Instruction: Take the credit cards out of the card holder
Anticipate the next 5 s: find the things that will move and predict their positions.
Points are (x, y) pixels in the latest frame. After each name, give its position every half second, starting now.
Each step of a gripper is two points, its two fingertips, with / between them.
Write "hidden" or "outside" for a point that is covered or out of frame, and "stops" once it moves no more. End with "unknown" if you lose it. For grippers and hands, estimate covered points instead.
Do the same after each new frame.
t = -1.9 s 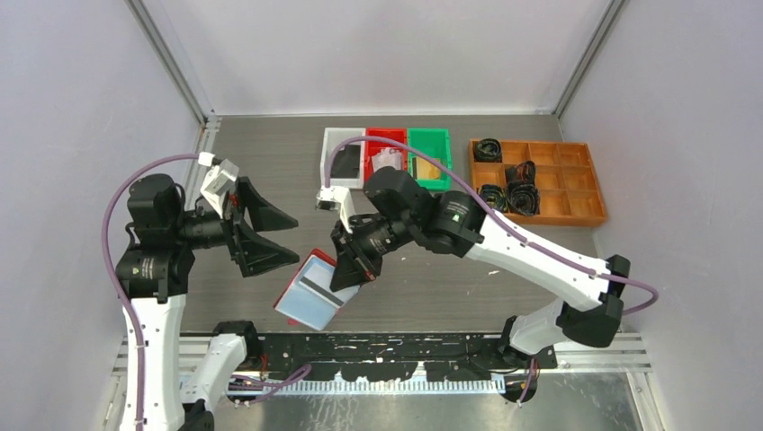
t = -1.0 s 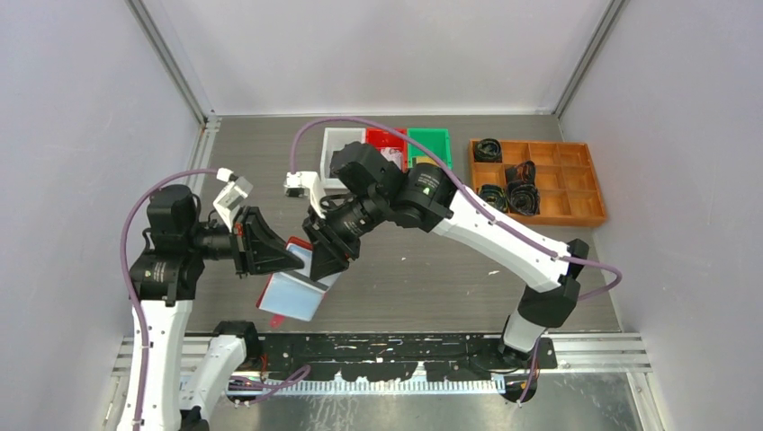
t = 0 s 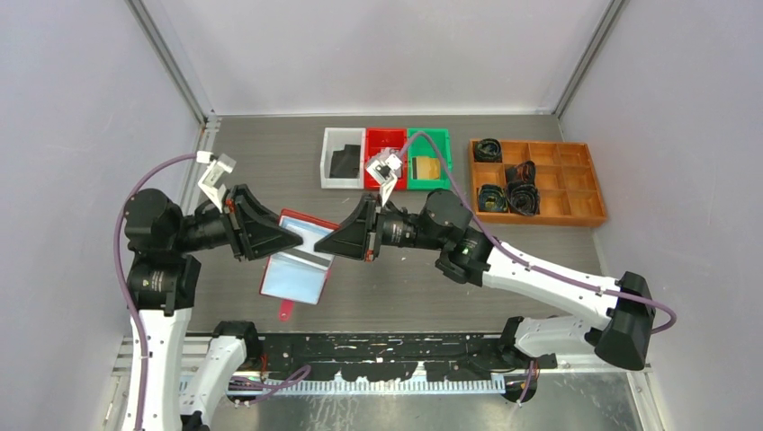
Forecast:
red card holder with blue sleeves: (300, 257) (309, 259) (317, 261) (325, 263) (330, 269) (335, 276) (337, 271) (338, 266) (340, 263) (335, 254) (332, 270)
white credit card with black stripe: (306, 251) (312, 254) (317, 256) (323, 258) (322, 265) (322, 271) (325, 266) (328, 261) (330, 256) (326, 246) (323, 267)
robot's left gripper: (303, 228)/(303, 235) (307, 239)/(303, 256) (315, 254)/(312, 260) (316, 253)/(316, 255) (318, 248)/(314, 261) (323, 267)/(322, 271) (324, 270)/(324, 272) (328, 258)/(327, 260) (328, 253)/(328, 254) (328, 250)/(327, 261) (328, 262)/(326, 268)
robot's right gripper: (314, 246)/(315, 245) (315, 257)/(315, 255) (317, 258)/(318, 256) (325, 257)/(328, 252) (321, 247)/(322, 246) (325, 264)/(326, 263) (340, 272)/(343, 263) (343, 264)/(343, 257) (363, 279)/(363, 272) (361, 261)/(362, 261) (362, 271)/(363, 270)

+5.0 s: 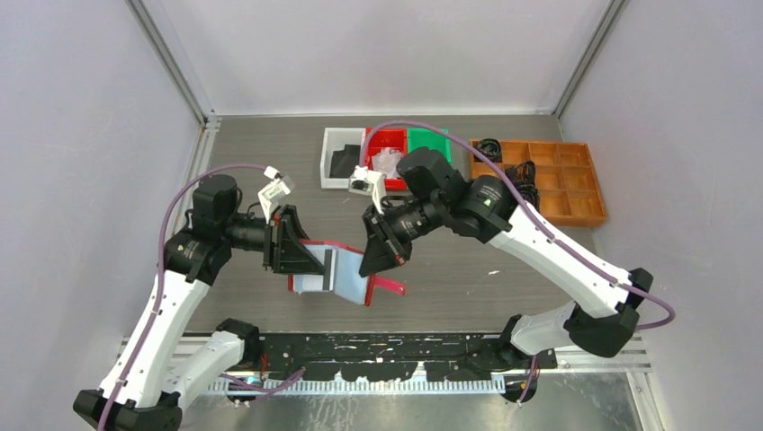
red card holder with blue sleeves: (331, 271) (331, 261) (331, 251) (333, 248) (334, 250) (334, 251) (333, 249) (334, 249) (328, 257) (312, 249) (312, 263)
white credit card with black stripe: (323, 269) (325, 260) (327, 252) (328, 249) (329, 251) (335, 252) (340, 250) (343, 250) (398, 206) (398, 153) (389, 154)
robot's left gripper: (328, 263)/(326, 268) (327, 268)/(326, 269) (332, 242)/(332, 242) (332, 243)/(332, 243) (332, 243)/(332, 244) (333, 243)/(332, 244) (333, 244)/(332, 244) (332, 240)/(332, 241) (326, 249)/(326, 250) (316, 240)/(317, 241) (314, 255)/(314, 257)
robot's right gripper: (361, 272)/(362, 271) (370, 241)/(382, 228) (352, 255)/(359, 249) (337, 253)/(340, 252) (336, 254)/(336, 254) (343, 252)/(343, 252) (350, 254)/(351, 253) (341, 247)/(341, 247) (403, 209)/(404, 209) (405, 156)/(405, 156) (391, 155)/(392, 155)

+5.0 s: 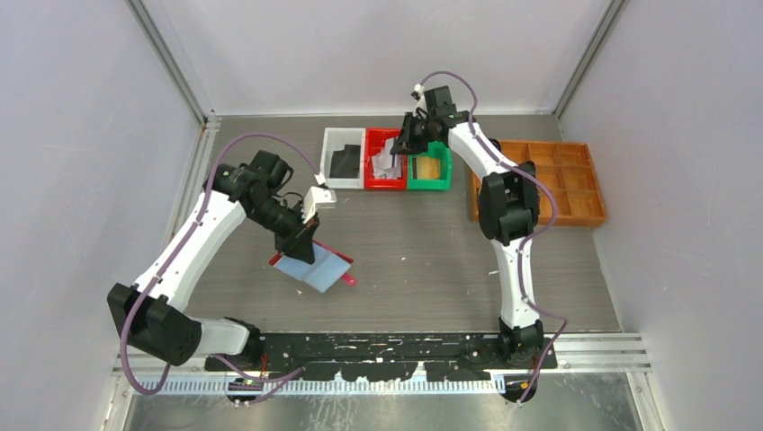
red card holder with blue sleeves: (312, 264) (314, 263) (315, 262) (316, 260) (323, 263) (329, 266) stops
robot's left gripper: (314, 258)/(315, 260) (313, 266)/(313, 269) (314, 260)/(313, 263) (316, 246)/(316, 249) (318, 244)/(316, 270) (309, 260)/(309, 282) (295, 252)/(301, 268) (292, 258)/(299, 270) (256, 217)/(284, 225) (255, 217)/(282, 215) (264, 213)/(294, 216)
robot's right gripper: (390, 153)/(391, 154) (387, 148)/(397, 151) (357, 185)/(372, 181) (330, 267)/(337, 252) (334, 245)/(335, 244) (333, 256)/(340, 254) (366, 254)/(390, 251) (376, 243)/(400, 243) (468, 207)/(501, 222) (530, 216)/(558, 241) (506, 208)/(536, 224)

